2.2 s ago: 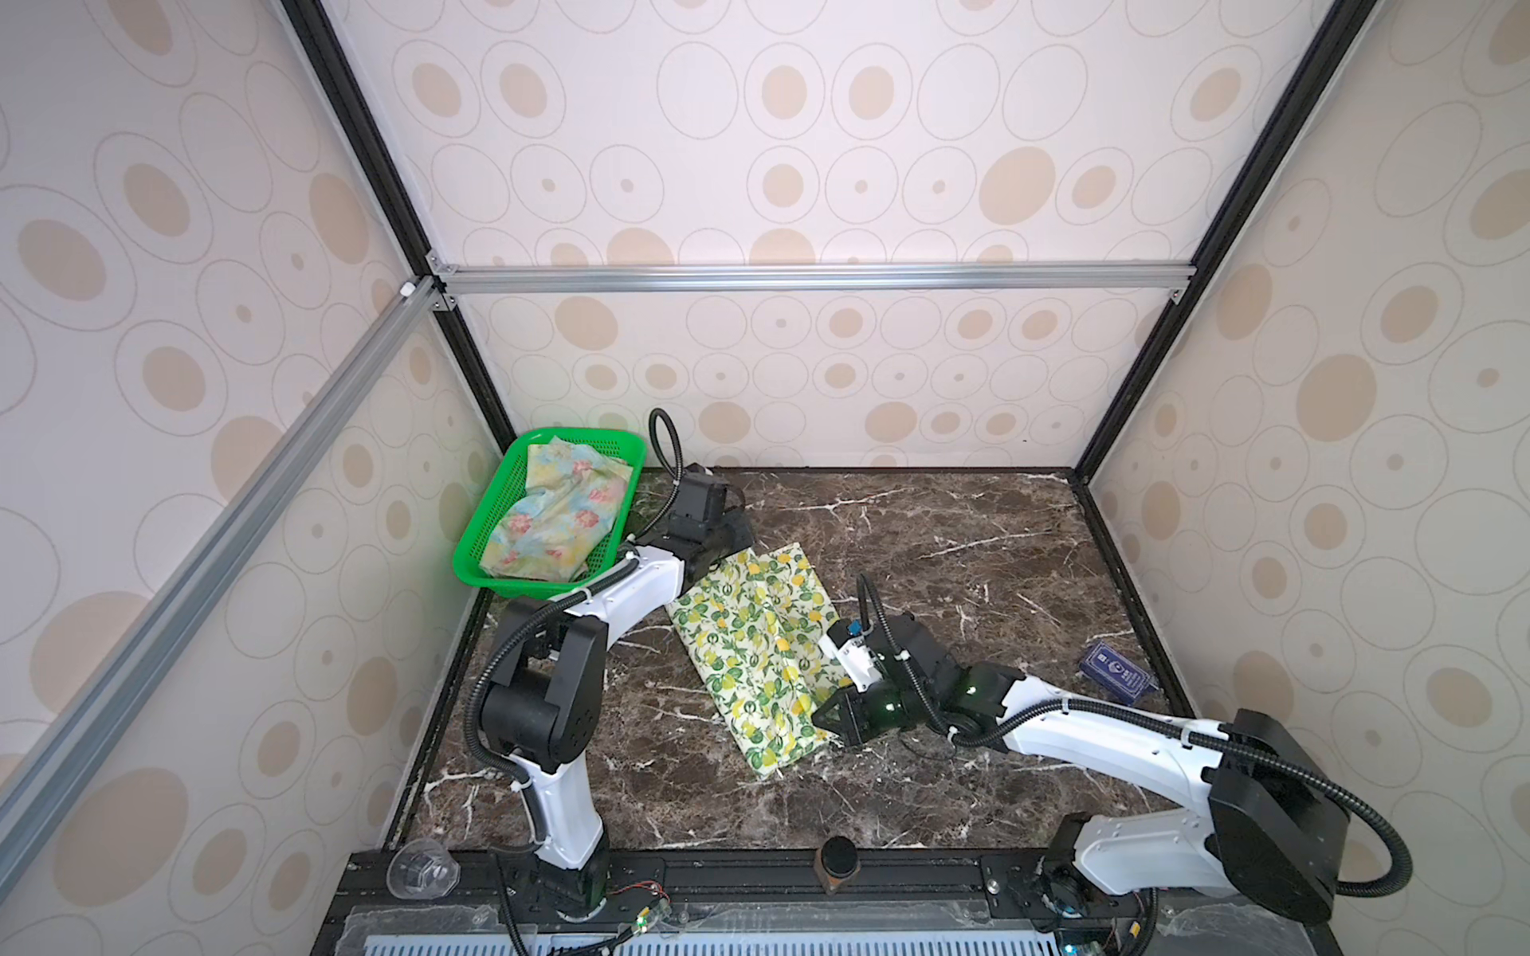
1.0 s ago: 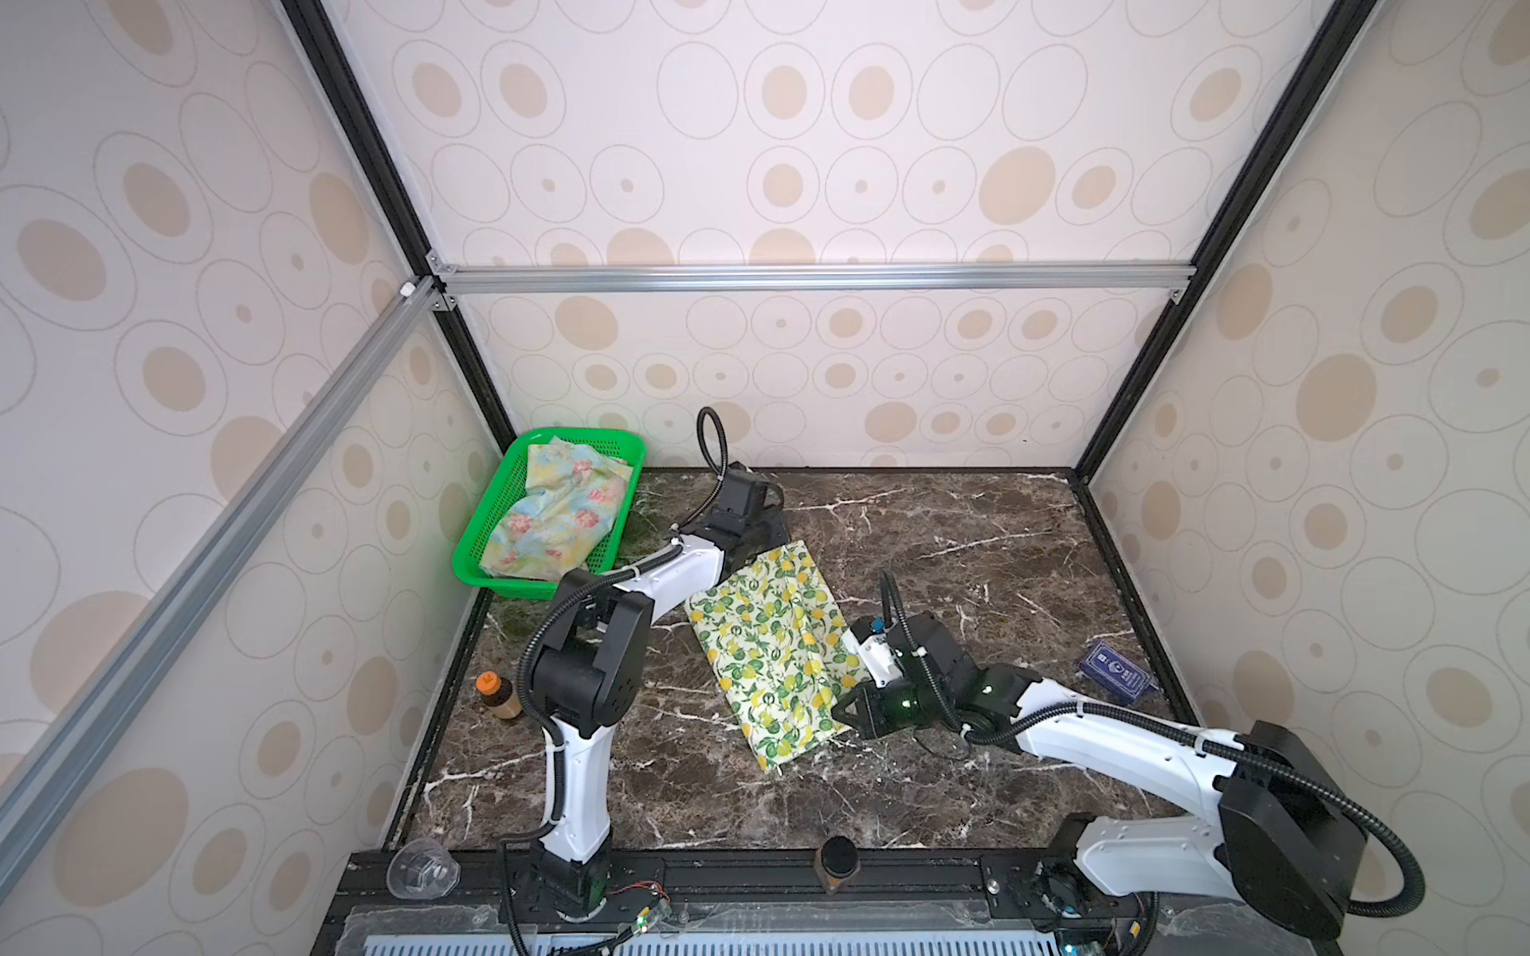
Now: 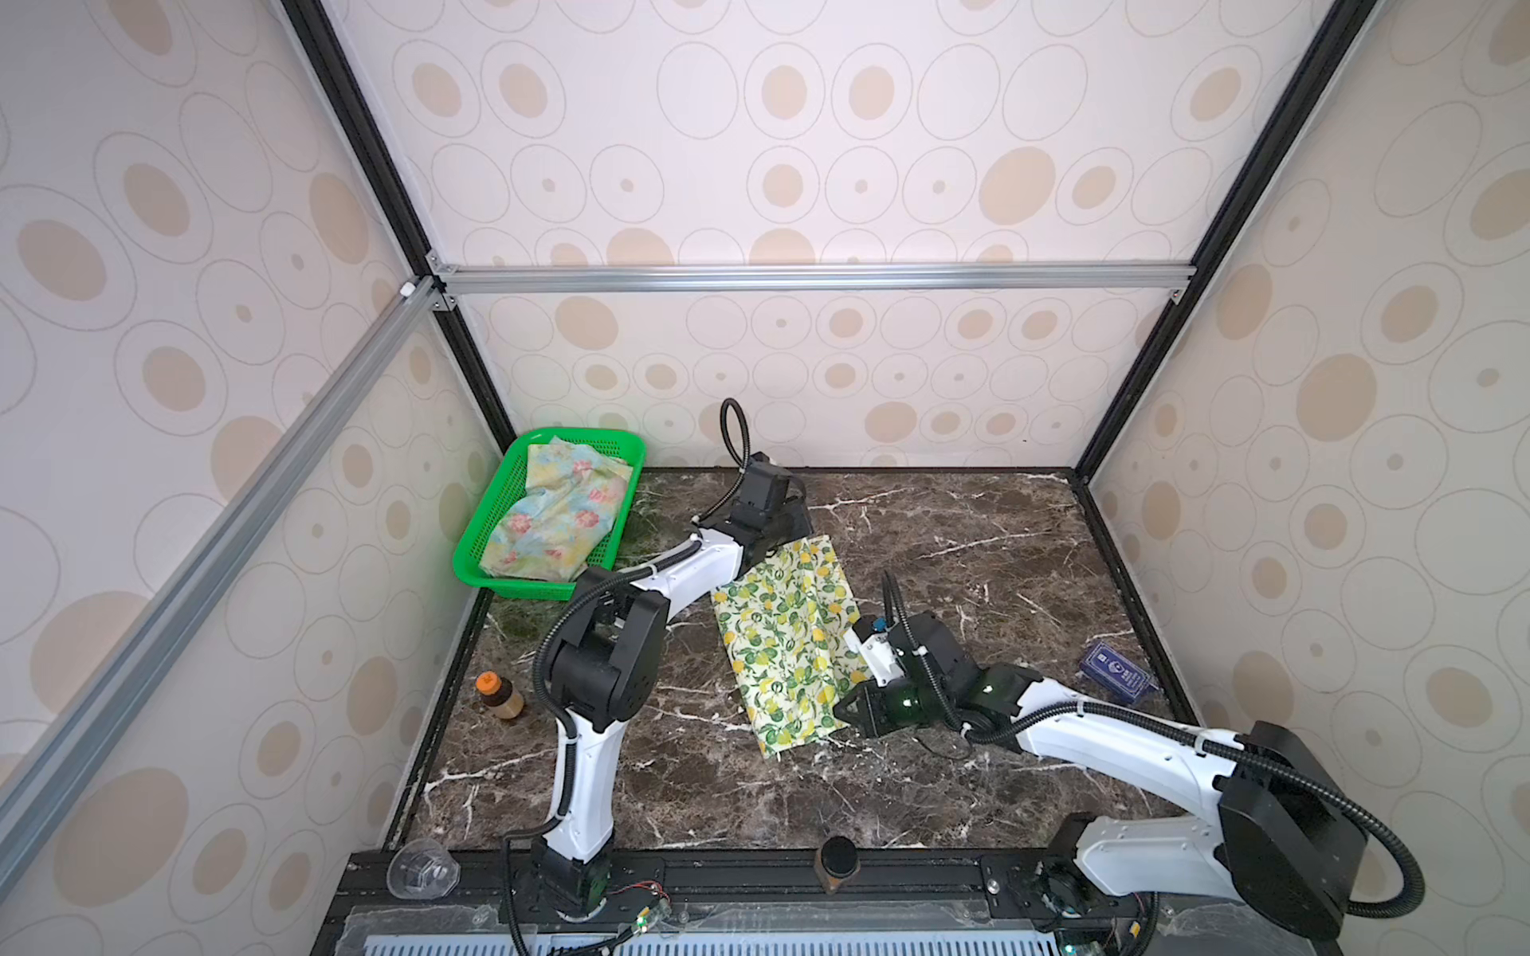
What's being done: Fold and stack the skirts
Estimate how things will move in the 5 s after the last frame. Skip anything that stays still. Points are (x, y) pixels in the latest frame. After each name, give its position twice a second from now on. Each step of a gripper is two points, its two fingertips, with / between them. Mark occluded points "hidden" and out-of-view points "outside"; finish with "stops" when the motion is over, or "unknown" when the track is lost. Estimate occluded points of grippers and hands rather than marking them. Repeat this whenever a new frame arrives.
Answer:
lemon-print skirt: (791, 643) (794, 643) (796, 643) (799, 643) (799, 641) (798, 636) (796, 631) (799, 631) (799, 631) (802, 612) (794, 601)
left gripper: (810, 535)/(801, 543) (814, 539)/(804, 547) (818, 543)/(808, 552) (818, 543)/(808, 552) (812, 543)/(802, 552) (804, 539)/(795, 549) (801, 531)/(792, 541) (803, 537)/(794, 547) (803, 538)/(794, 547) (778, 501)/(770, 510) (713, 500)/(708, 510)
right gripper: (834, 707)/(844, 722) (844, 705)/(854, 719) (853, 703)/(863, 717) (862, 701)/(870, 713) (862, 695)/(871, 707) (860, 687)/(869, 700) (859, 679)/(868, 693) (859, 681)/(869, 693) (869, 685)/(878, 697) (855, 657)/(864, 669) (811, 669)/(820, 681)

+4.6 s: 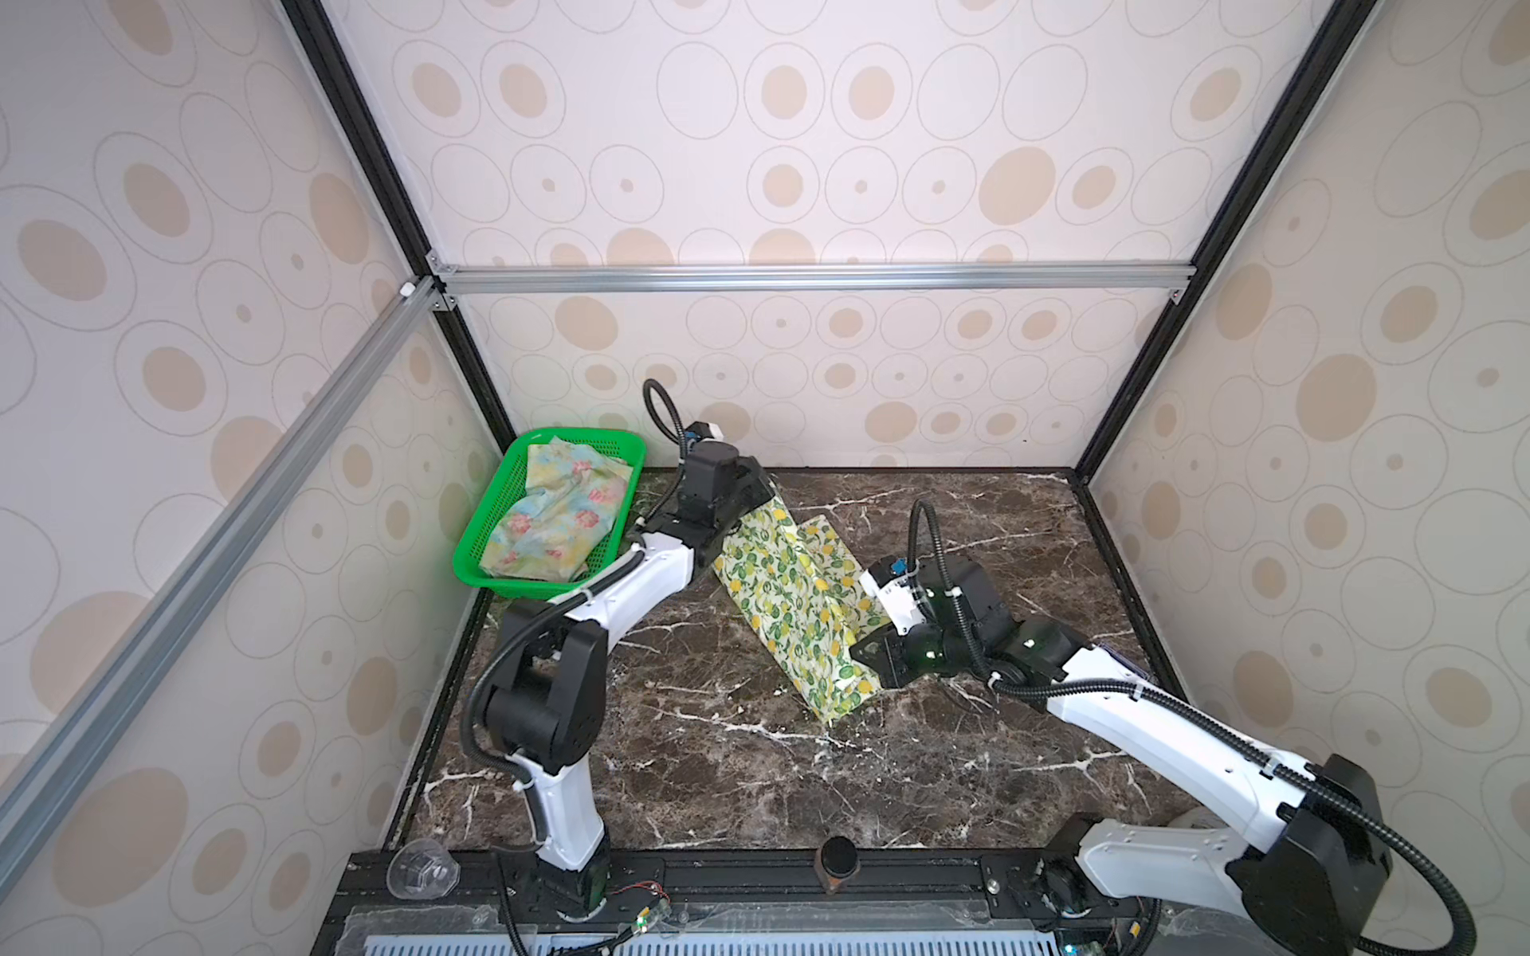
lemon-print skirt: (803, 607) (791, 600) (743, 631) (746, 641) (751, 641) (751, 636) (755, 632) stops
left gripper: (772, 492)/(765, 502) (698, 502)/(693, 511) (688, 519)/(681, 528) (734, 523)/(727, 533) (751, 531)/(743, 540) (763, 531)/(756, 540) (771, 529)/(763, 538) (776, 528)/(769, 538) stops
right gripper: (851, 650)/(861, 662) (801, 674)/(810, 686) (772, 693)/(782, 705) (794, 684)/(803, 695) (808, 676)/(818, 688) (813, 676)/(822, 688) (819, 676)/(828, 690) (822, 678)/(832, 692) stops

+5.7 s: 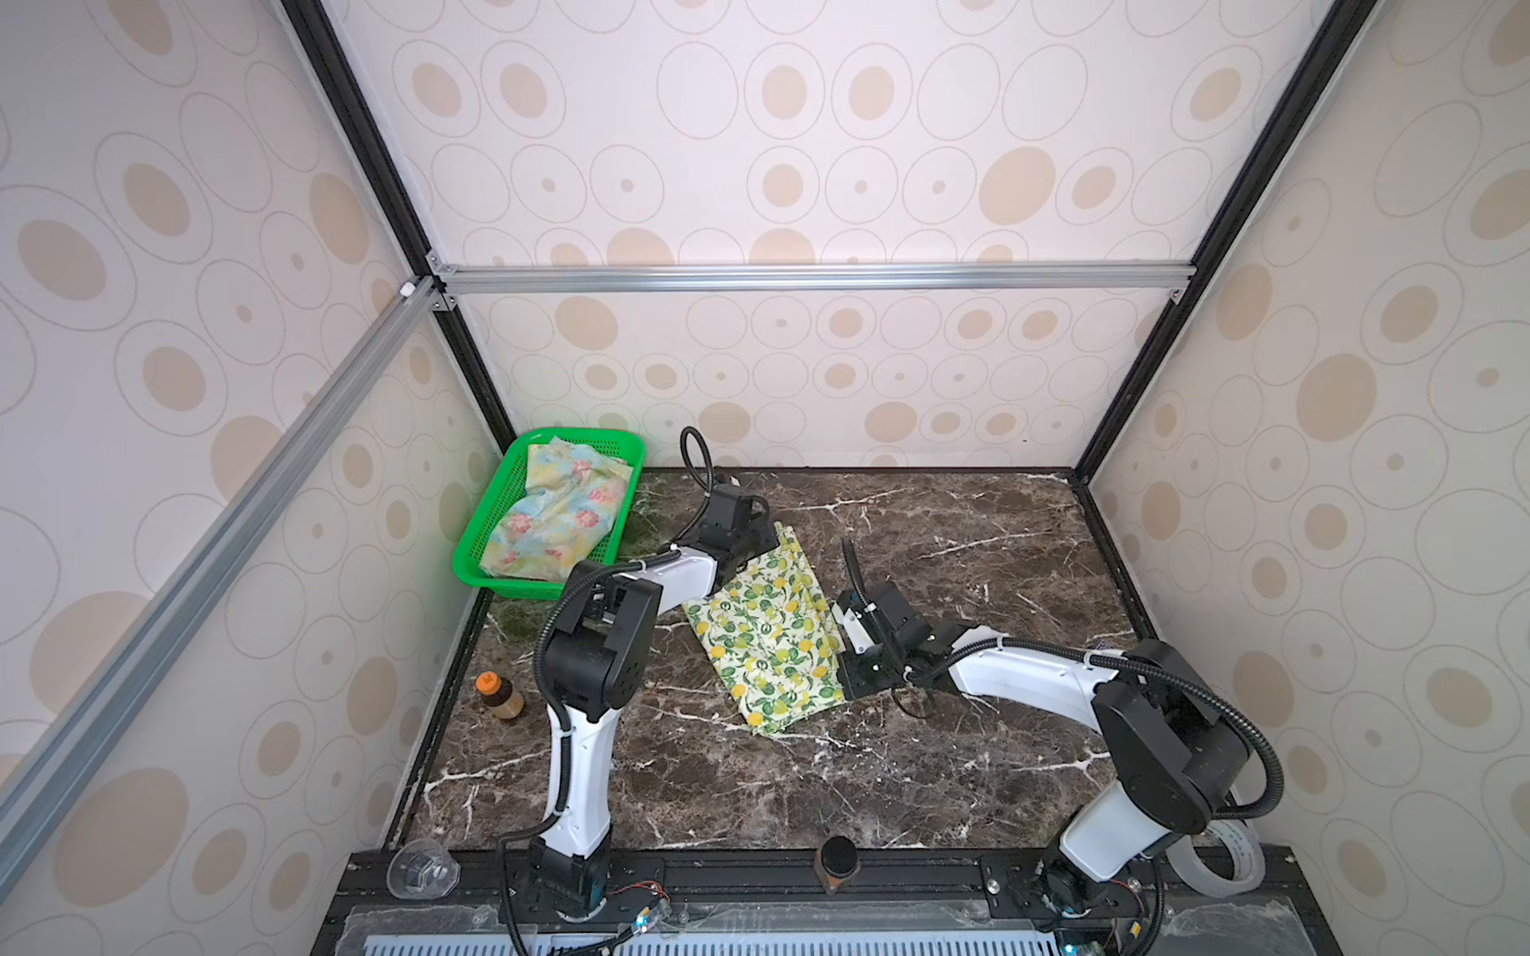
left gripper: (779, 540)/(770, 552) (772, 556)/(763, 571) (764, 573)/(757, 589) (760, 583)/(752, 599) (758, 589)/(751, 604) (764, 608)/(755, 625) (771, 631)/(761, 650) (776, 622)/(766, 641) (774, 592)/(765, 609) (773, 562)/(763, 577) (772, 550)/(763, 563)
right gripper: (837, 679)/(846, 693) (846, 676)/(855, 691) (856, 672)/(864, 689) (853, 673)/(863, 690) (847, 676)/(857, 693) (849, 670)/(859, 687) (853, 661)/(862, 680) (868, 660)/(879, 676) (885, 660)/(894, 676) (902, 660)/(909, 676) (909, 660)/(916, 676)

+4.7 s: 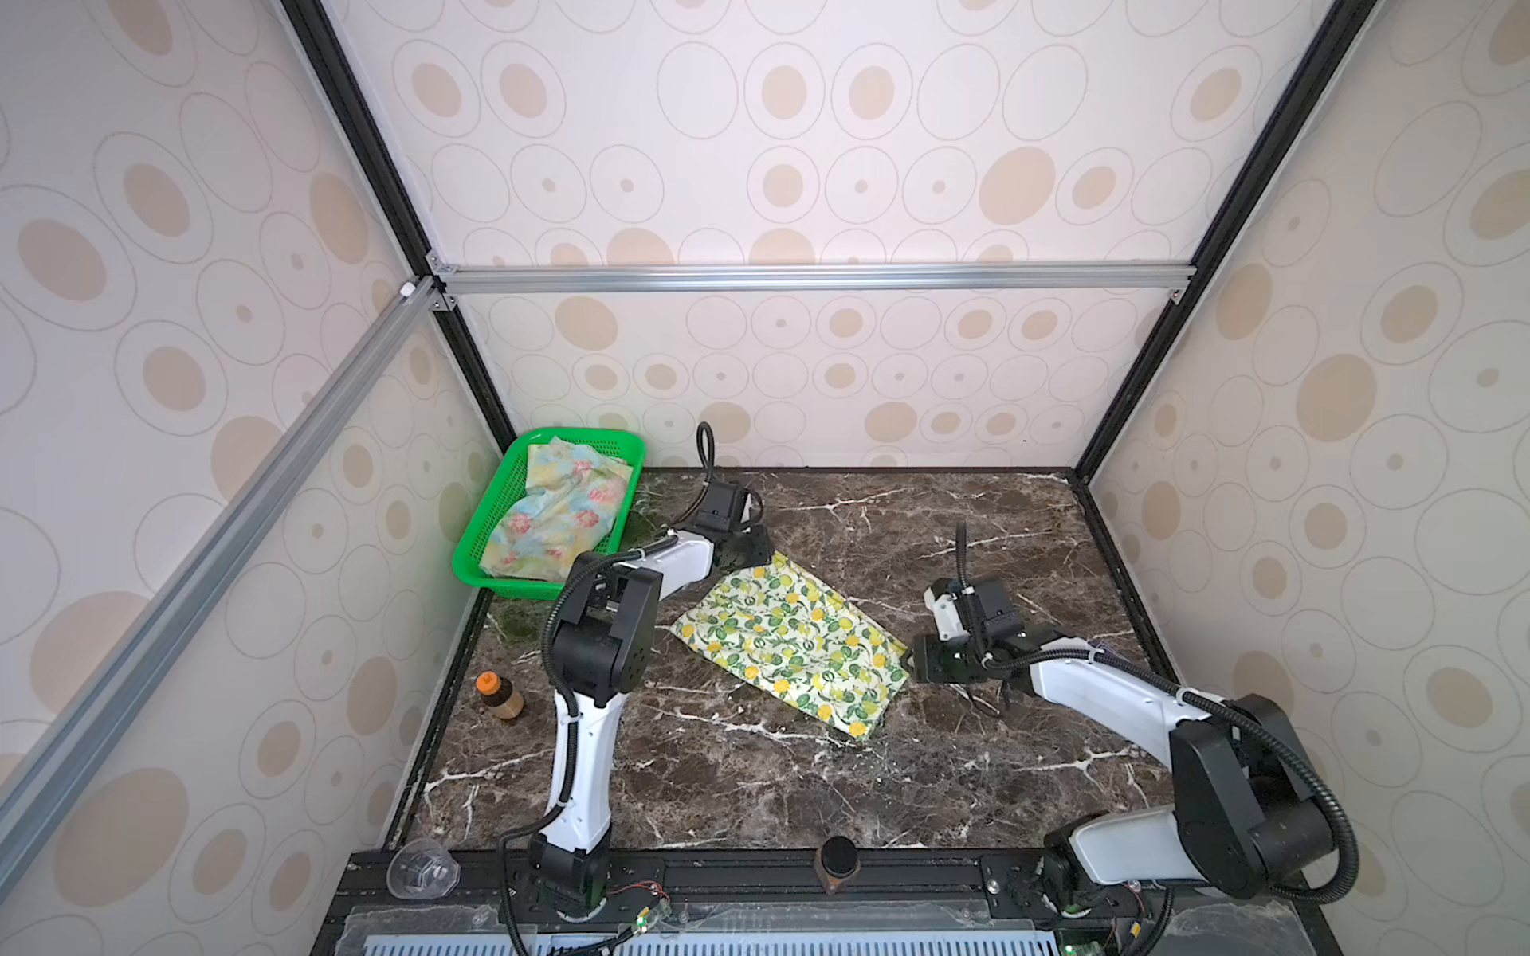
left gripper: (772, 550)/(763, 564) (772, 550)/(763, 562) (772, 550)/(763, 562) (772, 548)/(763, 560) (777, 543)/(767, 552) (777, 538)/(767, 550) (763, 562)/(753, 578) (752, 599)/(743, 618) (751, 619)/(741, 638) (745, 621)/(736, 640) (734, 622)/(724, 641)
right gripper: (909, 660)/(916, 676) (909, 660)/(916, 676) (909, 660)/(916, 676) (909, 660)/(916, 676) (909, 660)/(916, 676) (911, 662)/(918, 679) (904, 664)/(913, 684) (897, 654)/(903, 672) (891, 630)/(897, 646) (881, 633)/(888, 650) (871, 675)/(878, 692)

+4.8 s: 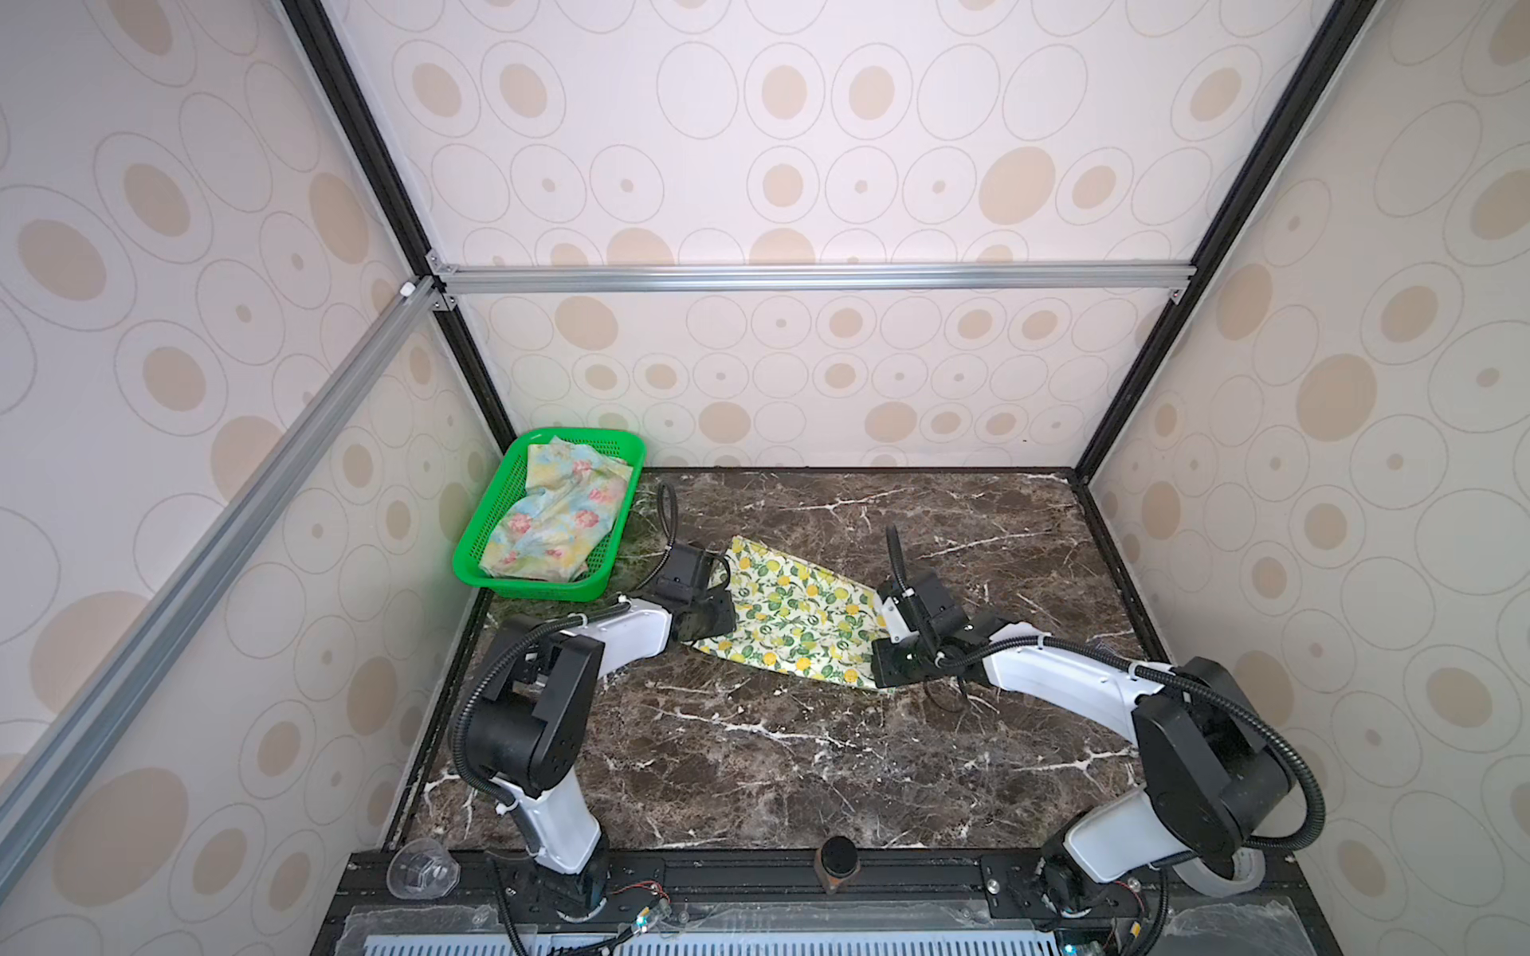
left gripper: (734, 617)/(724, 636) (732, 632)/(723, 651) (728, 656)/(719, 674) (728, 674)/(719, 692) (731, 663)/(722, 682) (737, 652)/(729, 672) (778, 604)/(773, 625) (854, 615)/(846, 634) (865, 629)/(856, 646) stops
right gripper: (873, 669)/(880, 686) (869, 680)/(877, 697) (870, 680)/(877, 697) (880, 677)/(887, 693) (889, 682)/(896, 699) (892, 676)/(900, 693) (905, 644)/(917, 661) (908, 639)/(922, 655) (893, 643)/(906, 657) (879, 642)/(891, 657) (874, 638)/(886, 652)

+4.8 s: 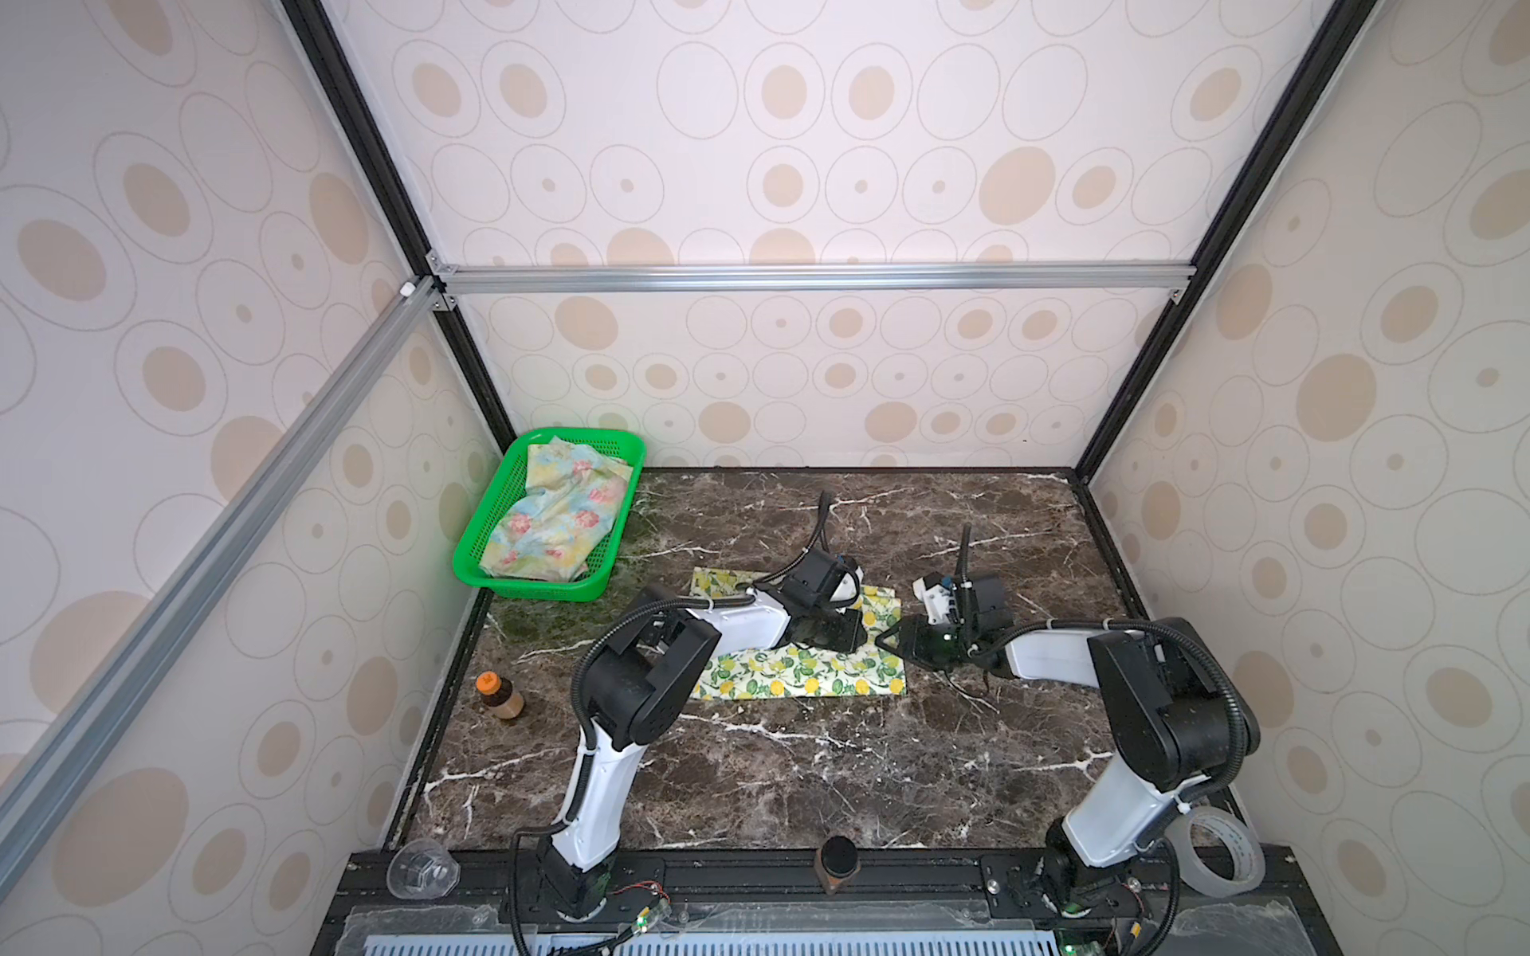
lemon-print skirt: (791, 638) (789, 636) (782, 636) (783, 636) (783, 636) (792, 636) (829, 636) (851, 636) (873, 638) (892, 641) (899, 645)
left gripper: (865, 633)/(856, 650) (865, 633)/(856, 650) (853, 636)/(846, 652) (854, 637)/(847, 653) (855, 637)/(848, 654) (848, 639)/(841, 656) (809, 642)/(802, 660) (795, 643)/(788, 662) (820, 655)/(810, 674) (853, 662)/(844, 684) (865, 669)/(853, 688)
right gripper: (875, 638)/(887, 652) (873, 638)/(884, 652) (868, 638)/(880, 652) (867, 640)/(879, 654) (866, 642)/(878, 656) (872, 641)/(884, 655) (907, 629)/(919, 643) (926, 620)/(938, 635) (932, 617)/(944, 631) (925, 614)/(937, 626) (909, 614)/(920, 629)

